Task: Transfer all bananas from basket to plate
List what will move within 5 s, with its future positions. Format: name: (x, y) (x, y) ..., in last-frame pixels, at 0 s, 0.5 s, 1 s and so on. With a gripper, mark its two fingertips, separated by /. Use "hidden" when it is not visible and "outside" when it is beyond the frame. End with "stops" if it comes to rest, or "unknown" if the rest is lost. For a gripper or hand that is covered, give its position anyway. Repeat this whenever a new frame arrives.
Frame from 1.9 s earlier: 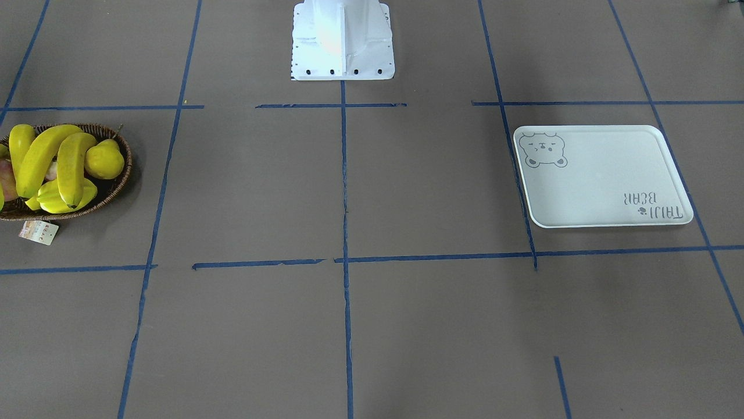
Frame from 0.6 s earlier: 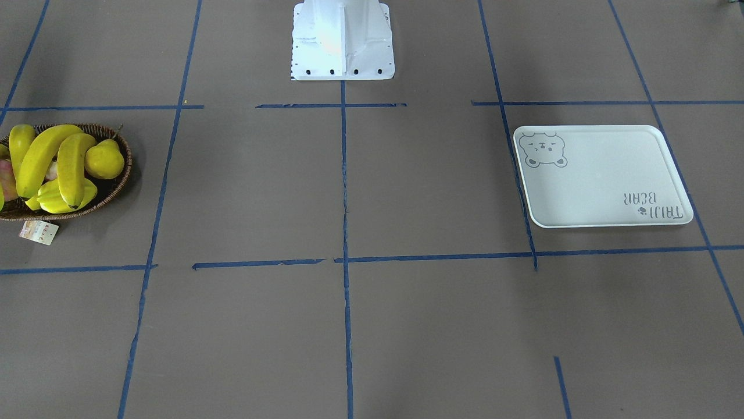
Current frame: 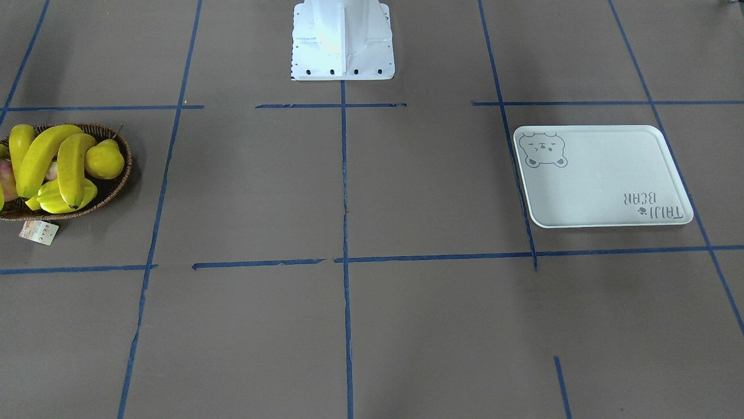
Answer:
bright yellow banana: (1, 196) (1, 196) hidden hidden hidden hidden hidden hidden (91, 197) (161, 187) (231, 168)
robot's left gripper: outside outside outside outside outside outside/(726, 118) outside/(730, 134) outside/(721, 139) (691, 163)/(649, 147) (566, 161)/(529, 149) (504, 148)/(466, 136)
robot's right gripper: outside (3, 148)/outside (5, 154)/outside (2, 158)/outside outside outside outside (26, 176)/(5, 182) (143, 169)/(125, 175) (224, 155)/(208, 160) (303, 128)/(288, 135)

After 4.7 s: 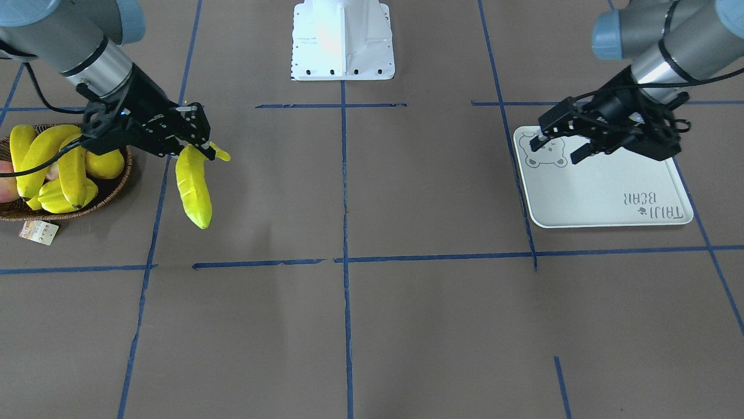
bright yellow banana: (193, 183) (263, 156) (332, 130) (369, 116) (373, 116) (377, 116) (377, 115) (418, 120) (465, 126) (523, 134) (599, 147)
robot's left gripper: (528, 156)/(491, 145) (480, 138)/(441, 123) (443, 133)/(405, 117) (412, 129)/(374, 113) (391, 126)/(356, 112) (382, 126)/(356, 115) (376, 126)/(363, 120) (380, 128)/(367, 123) (435, 144)/(423, 144) (541, 148)/(530, 151) (644, 158)/(634, 164)
robot's right gripper: (259, 144)/(243, 150) (333, 114)/(318, 122) (372, 100)/(357, 108) (384, 94)/(369, 103) (389, 91)/(374, 100) (389, 90)/(374, 99) (393, 86)/(368, 100) (395, 76)/(356, 99) (352, 97)/(313, 116) (296, 136)/(254, 149) (221, 156)/(174, 168)

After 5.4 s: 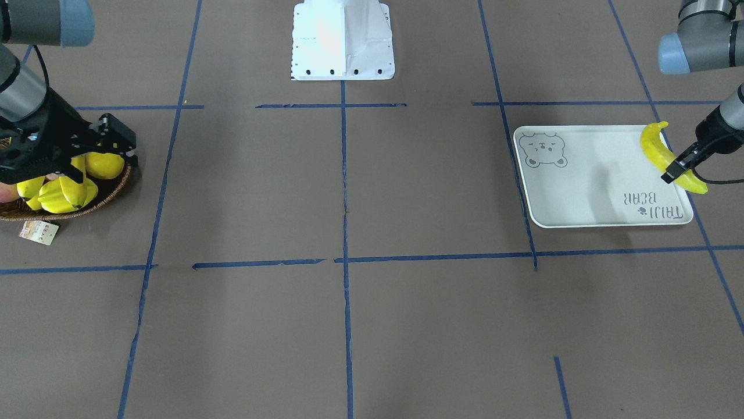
bright yellow banana: (664, 158) (662, 172) (662, 182) stops
golden yellow banana: (72, 166) (72, 166) (72, 166) (72, 166) (72, 166) (72, 166) (72, 166) (73, 166) (76, 166) (80, 165) (89, 161)
robot's left gripper: (672, 173)/(663, 179) (678, 182)/(670, 188) (681, 184)/(667, 192) (674, 176)/(648, 186) (669, 174)/(643, 182) stops
robot's right gripper: (140, 163)/(90, 179) (90, 164)/(38, 181) (82, 164)/(29, 181) (77, 161)/(22, 173) (96, 156)/(46, 165) (99, 148)/(56, 157) (98, 145)/(59, 153) (98, 147)/(63, 155) (93, 151)/(70, 156) (93, 150)/(72, 154) (85, 137)/(65, 142)

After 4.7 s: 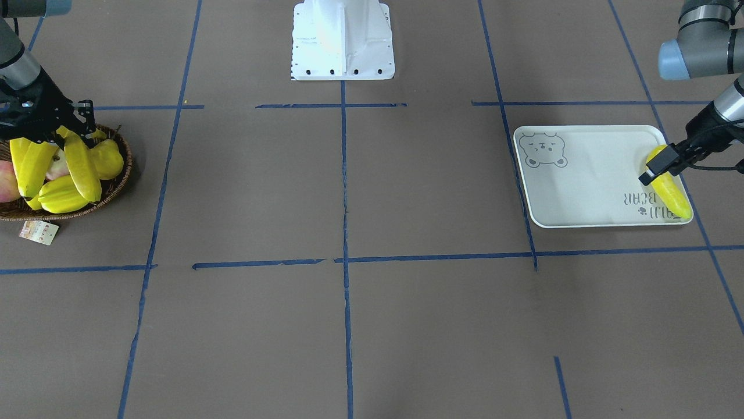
golden yellow banana: (81, 164) (95, 159) (131, 149) (210, 133) (289, 117) (338, 108) (359, 105) (361, 104) (362, 103) (364, 103) (377, 112)
robot's left gripper: (668, 174)/(641, 183) (662, 175)/(635, 180) (636, 183)/(608, 179) (582, 180)/(556, 174) (493, 159)/(468, 152) (437, 142)/(410, 134) (393, 123)/(364, 117) (374, 121)/(345, 115) (365, 121)/(344, 117) (361, 124)/(350, 122) (367, 131)/(356, 130)
robot's right gripper: (91, 145)/(71, 150) (89, 132)/(68, 138) (147, 133)/(128, 140) (243, 121)/(225, 128) (314, 98)/(296, 106) (358, 85)/(341, 94) (372, 83)/(354, 92) (373, 83)/(356, 91) (373, 82)/(356, 91) (378, 77)/(348, 92) (378, 70)/(338, 91)

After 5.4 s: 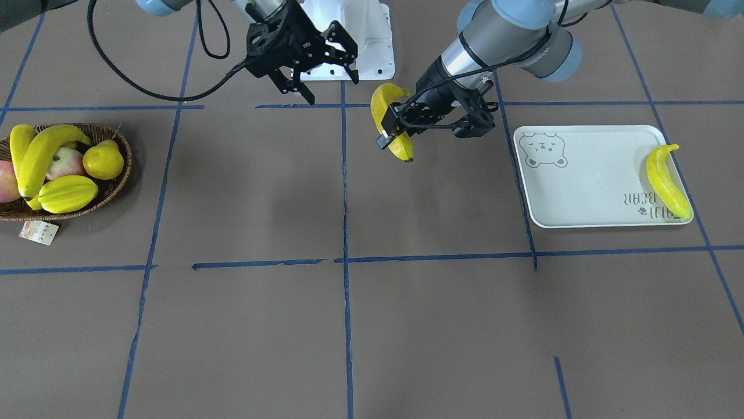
golden yellow banana: (388, 120) (466, 125) (544, 130) (592, 141) (609, 157) (626, 173) (636, 182) stops
robot's left gripper: (393, 144)/(382, 145) (479, 146)/(469, 152) (580, 151)/(571, 160) (637, 169)/(630, 179) (655, 183)/(648, 191) (657, 188)/(648, 198) (664, 173)/(645, 190) (656, 160)/(636, 171) (627, 156)/(604, 164) (619, 155)/(597, 163) (619, 155)/(596, 162)
robot's right gripper: (350, 85)/(310, 104) (300, 116)/(257, 132) (233, 138)/(188, 153) (193, 138)/(147, 154) (189, 137)/(142, 153) (188, 134)/(141, 151) (169, 135)/(121, 150) (114, 125)/(65, 139) (69, 117)/(19, 125) (52, 117)/(4, 118) (68, 125)/(24, 122)

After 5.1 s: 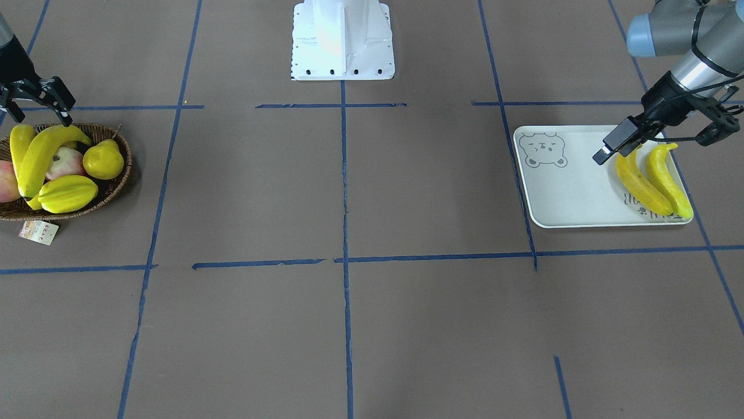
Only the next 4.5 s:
large yellow banana: (40, 156) (40, 156) (40, 156) (40, 156) (31, 153) (21, 150) (33, 156) (82, 154) (212, 137) (293, 126)
robot's left gripper: (619, 155)/(596, 163) (619, 155)/(596, 162) (616, 155)/(593, 162) (615, 154)/(592, 162) (614, 154)/(591, 162) (613, 154)/(589, 161) (601, 157)/(577, 162) (563, 162)/(536, 162) (518, 156)/(490, 152) (472, 143)/(444, 138)
robot's right gripper: (70, 127)/(26, 123) (78, 131)/(39, 127) (80, 138)/(47, 135) (79, 143)/(54, 140) (73, 144)/(55, 142) (55, 135)/(36, 135) (60, 133)/(40, 135) (158, 142)/(141, 148) (265, 121)/(249, 128) (336, 95)/(321, 102)

